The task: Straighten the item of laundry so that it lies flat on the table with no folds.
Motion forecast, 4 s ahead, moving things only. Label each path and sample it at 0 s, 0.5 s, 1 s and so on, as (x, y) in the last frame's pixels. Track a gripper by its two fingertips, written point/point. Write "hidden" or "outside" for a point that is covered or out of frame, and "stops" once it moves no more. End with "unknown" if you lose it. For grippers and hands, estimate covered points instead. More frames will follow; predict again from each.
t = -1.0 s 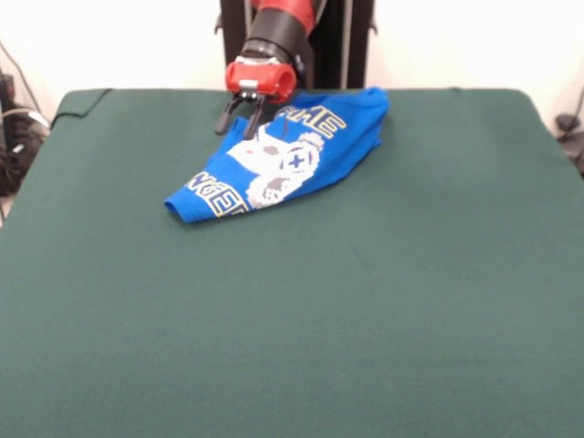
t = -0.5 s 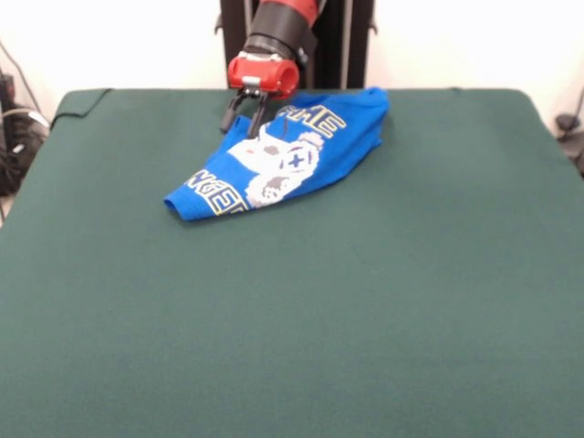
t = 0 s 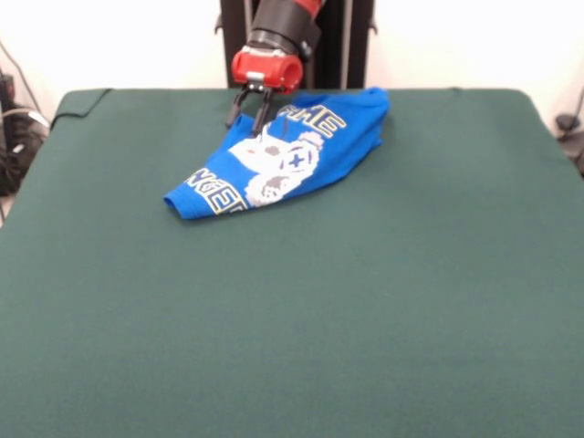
blue printed t-shirt: (280, 152) (279, 151) (279, 151) (290, 136) (342, 105) (371, 91) (375, 95) (360, 96) (343, 82)
gripper: (254, 130)/(235, 126) (245, 128)/(245, 128) (245, 125)/(245, 125) (236, 80)/(236, 80) (348, 79)/(348, 79) (375, 49)/(375, 49) (329, 90)/(329, 90) (323, 66)/(323, 66) (289, 24)/(289, 24)

